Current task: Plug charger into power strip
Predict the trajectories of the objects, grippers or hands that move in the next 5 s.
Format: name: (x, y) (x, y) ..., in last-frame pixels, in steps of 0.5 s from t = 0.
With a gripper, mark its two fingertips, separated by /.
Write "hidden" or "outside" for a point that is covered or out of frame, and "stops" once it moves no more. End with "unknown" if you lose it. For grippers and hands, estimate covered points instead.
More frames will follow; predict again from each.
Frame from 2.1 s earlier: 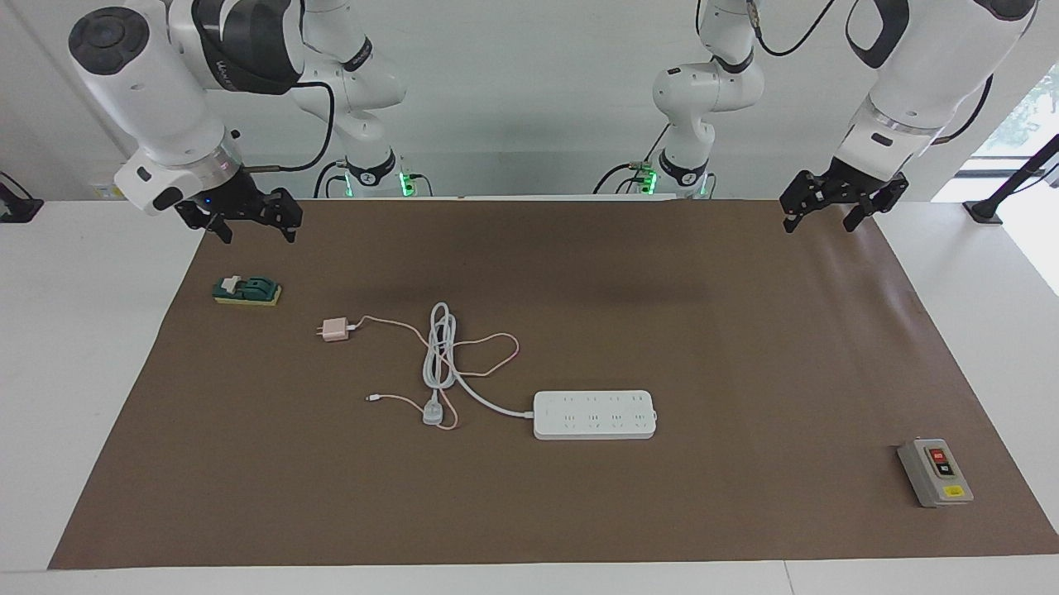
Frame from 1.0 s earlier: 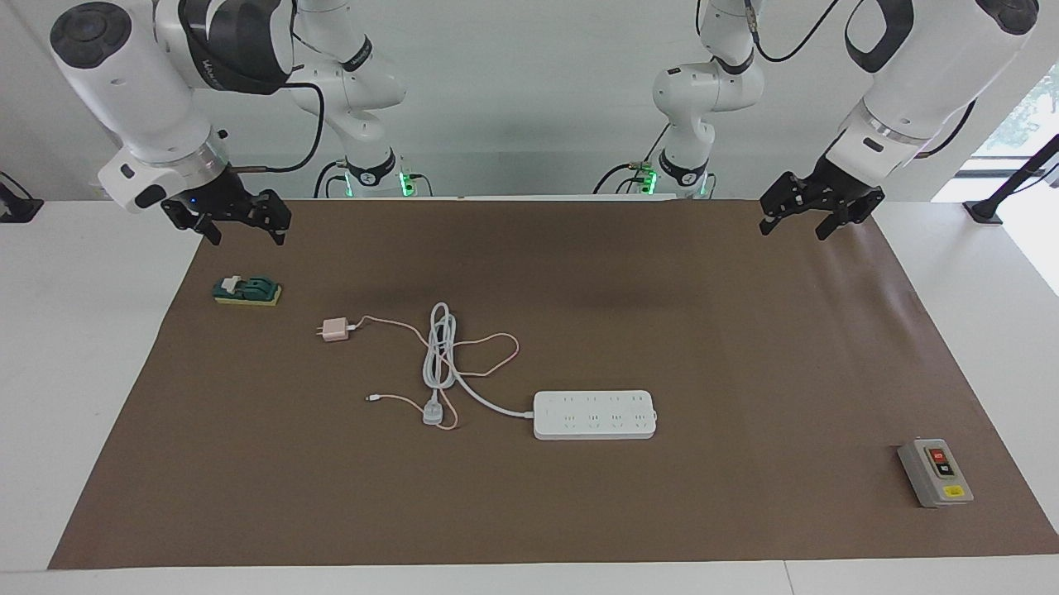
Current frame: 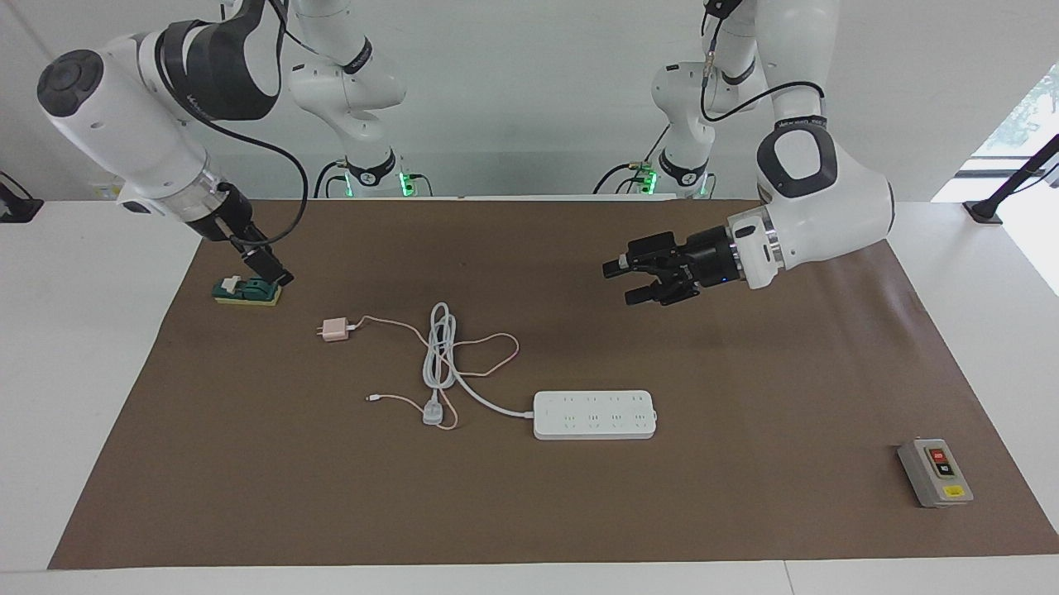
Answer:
pink charger with cable: (334, 329) (334, 329) (334, 329) (334, 329) (334, 329) (334, 329) (335, 329) (336, 329) (343, 331) (387, 318) (454, 298)
robot's left gripper: (610, 273)/(629, 299) (626, 280)/(633, 309) (625, 272)/(622, 302) (608, 287)/(602, 313) (583, 290)/(578, 315) (562, 295)/(559, 318) (560, 293)/(556, 316) (558, 292)/(555, 316) (559, 287)/(554, 311) (562, 289)/(557, 313) (566, 297)/(563, 323)
robot's right gripper: (264, 245)/(287, 280) (277, 267)/(283, 309) (301, 289)/(299, 331) (325, 302)/(325, 342) (332, 313)/(332, 353) (330, 309)/(332, 347) (331, 309)/(334, 347) (337, 321)/(337, 342) (347, 324)/(346, 344) (411, 304)/(411, 325) (464, 289)/(465, 310)

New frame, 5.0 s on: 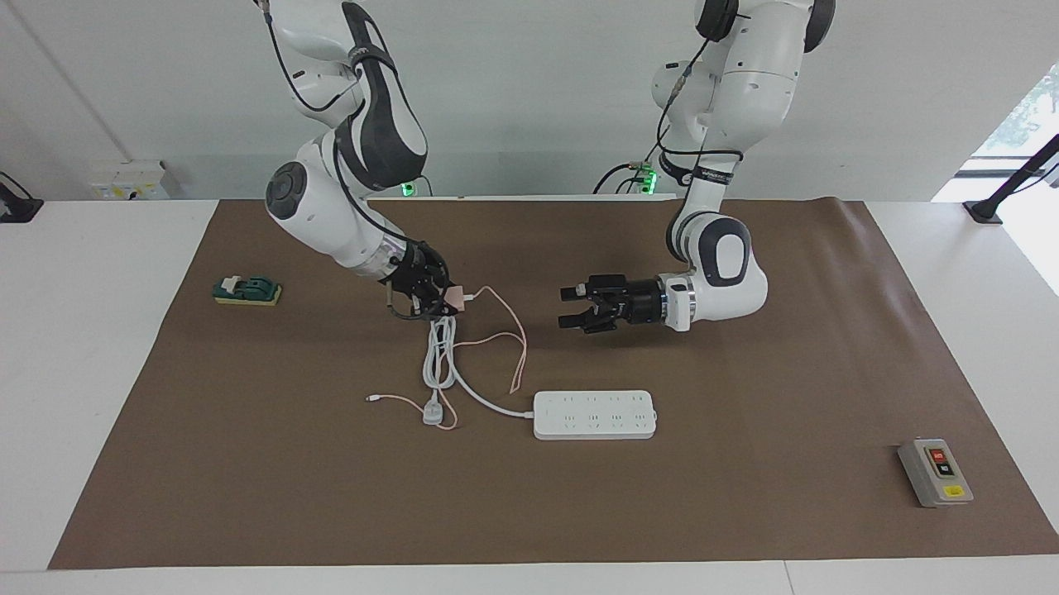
pink charger with cable: (452, 297) (487, 310) (521, 322) (524, 331) (531, 330) (542, 324) (549, 321) stops
robot's left gripper: (566, 297)/(563, 323) (563, 298)/(561, 325) (557, 300)/(556, 327) (557, 300)/(556, 327) (553, 299)/(553, 327) (554, 302)/(554, 330) (556, 308)/(556, 337) (559, 310)/(559, 339) (553, 320)/(553, 334) (554, 324)/(555, 334) (565, 328)/(565, 338)
robot's right gripper: (461, 289)/(462, 310) (503, 286)/(505, 306) (517, 316)/(519, 337) (520, 324)/(523, 346) (528, 320)/(530, 342) (542, 313)/(544, 335) (544, 313)/(546, 334) (544, 313)/(546, 334) (544, 313)/(546, 334) (545, 313)/(548, 334) (537, 304)/(541, 347)

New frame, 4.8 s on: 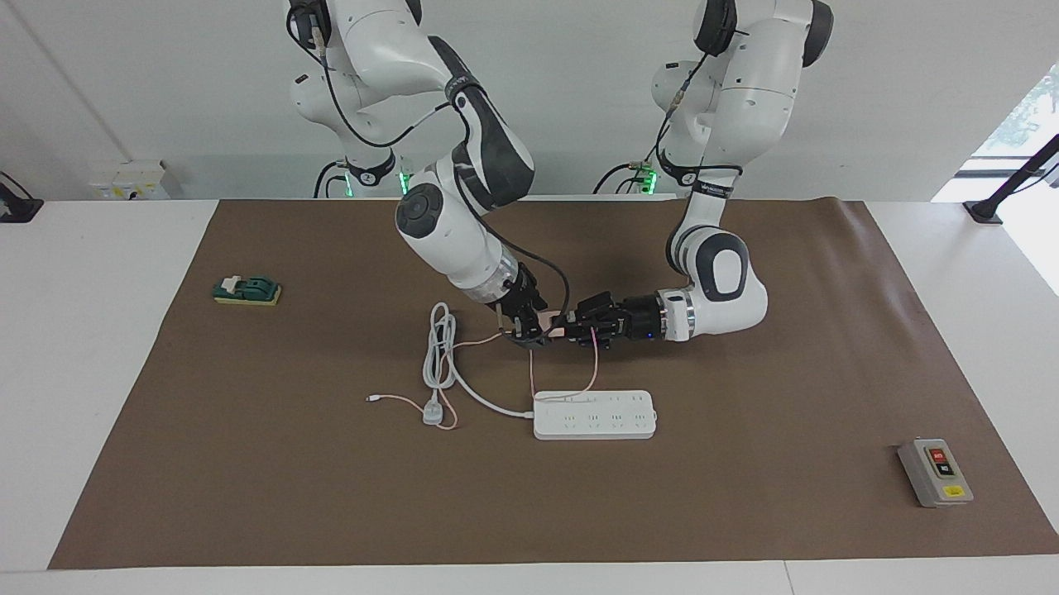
pink charger with cable: (549, 322) (562, 330) (603, 324) (677, 300) (732, 279) (773, 266) (777, 260) (747, 255) (733, 270) (697, 312) (660, 353)
robot's left gripper: (559, 325)/(559, 336) (571, 327)/(571, 338) (615, 323)/(618, 333) (691, 297)/(698, 305) (754, 278)/(765, 281) (774, 267)/(787, 268) (780, 261)/(795, 260) (750, 260)/(764, 252) (740, 276)/(750, 265) (707, 318)/(710, 304) (670, 359)/(668, 344)
robot's right gripper: (541, 308)/(544, 341) (520, 308)/(526, 351) (435, 297)/(457, 334) (353, 278)/(391, 303) (287, 243)/(340, 255) (262, 234)/(318, 241) (252, 216)/(309, 222) (235, 213)/(292, 221) (219, 212)/(273, 221) stops

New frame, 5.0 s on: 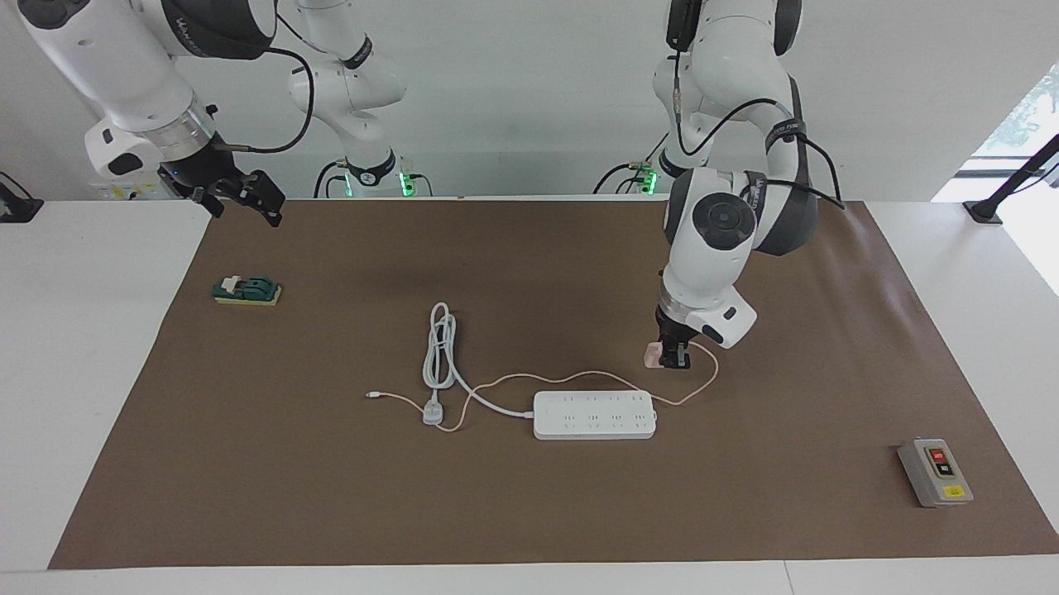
pink charger with cable: (657, 355) (648, 377) (645, 387) stops
robot's left gripper: (668, 362)/(666, 346) (660, 382)/(657, 367) (656, 396)/(654, 381) (655, 401)/(652, 386) (652, 402)/(650, 387) stops

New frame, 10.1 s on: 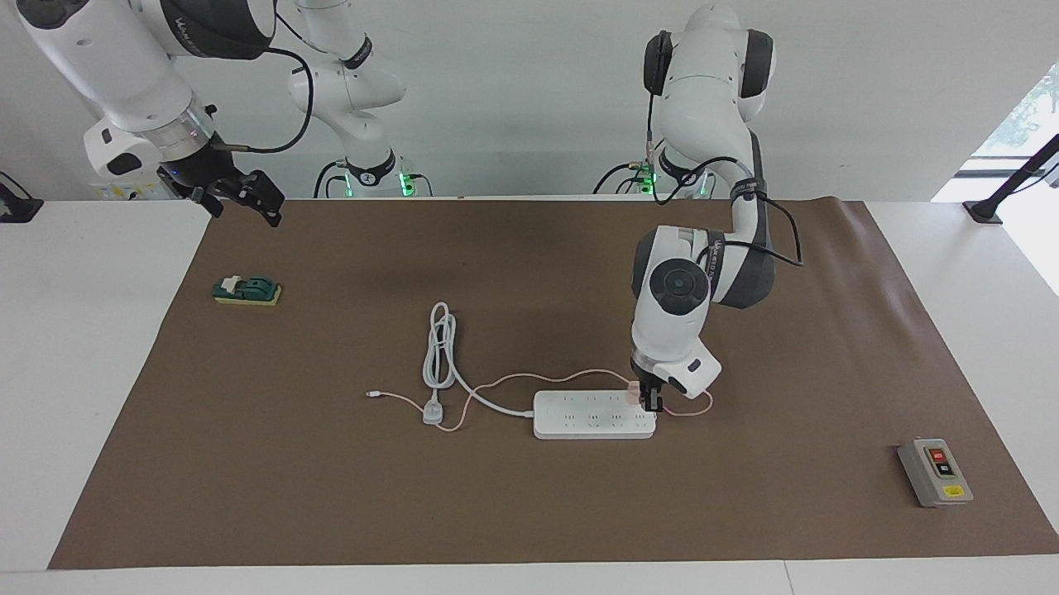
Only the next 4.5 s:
robot's left gripper: (647, 400)/(646, 385) (648, 400)/(647, 385) (648, 405)/(646, 380) (658, 404)/(656, 360) (717, 358)/(723, 313) (851, 299)/(882, 270) (912, 242)/(948, 221) (860, 229)/(905, 214) (800, 226)/(851, 217) (779, 226)/(833, 220)

